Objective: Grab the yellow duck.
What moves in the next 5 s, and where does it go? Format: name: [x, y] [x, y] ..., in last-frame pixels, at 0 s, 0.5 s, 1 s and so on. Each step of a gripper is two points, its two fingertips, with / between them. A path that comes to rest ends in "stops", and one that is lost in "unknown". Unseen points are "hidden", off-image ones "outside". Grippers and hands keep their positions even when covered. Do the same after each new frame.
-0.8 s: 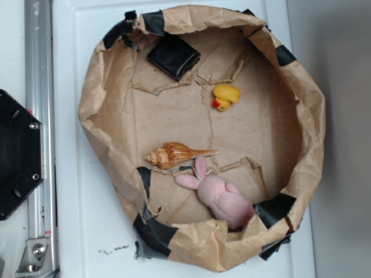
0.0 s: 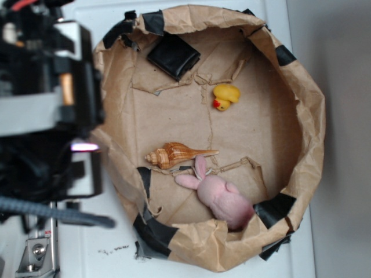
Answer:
black robot gripper: [85, 171]/[70, 43] [136, 163]/[125, 48] [187, 154]/[180, 53] [209, 151]/[203, 56] [214, 153]/[208, 61] [221, 160]/[216, 74] [222, 153]/[217, 68] [222, 144]/[216, 60] [224, 144]/[219, 62] [229, 148]/[225, 69] [230, 139]/[226, 64]

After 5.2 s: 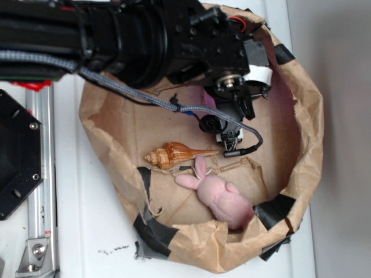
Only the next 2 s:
black robot gripper: [230, 135]/[226, 61] [229, 112]/[227, 82] [229, 109]/[227, 85] [226, 113]/[224, 86] [212, 107]/[212, 74]

